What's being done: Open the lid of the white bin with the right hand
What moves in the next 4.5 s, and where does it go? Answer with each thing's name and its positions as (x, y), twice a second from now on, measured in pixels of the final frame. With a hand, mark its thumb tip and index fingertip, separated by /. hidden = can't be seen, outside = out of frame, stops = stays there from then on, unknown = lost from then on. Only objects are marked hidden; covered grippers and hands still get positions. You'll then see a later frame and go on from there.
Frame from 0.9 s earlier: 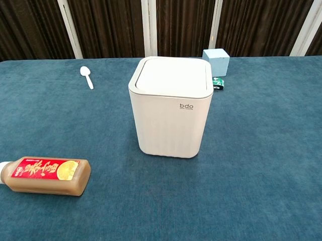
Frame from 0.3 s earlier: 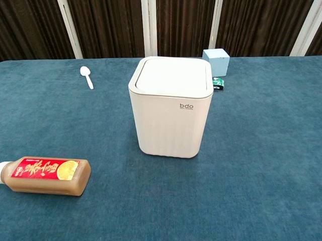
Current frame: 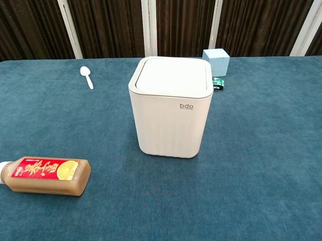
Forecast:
white bin with hinged lid: (171, 104) (171, 104) (171, 104) (171, 104) (171, 104) (170, 104) (170, 104) (170, 98) (172, 84) (172, 84)
right robot hand: outside outside (321, 45)/(315, 21) (290, 65)/(253, 42) (256, 84)/(209, 63) (231, 99)/(186, 81) (227, 98)/(185, 79) (251, 66)/(215, 43) (309, 31)/(291, 5) outside

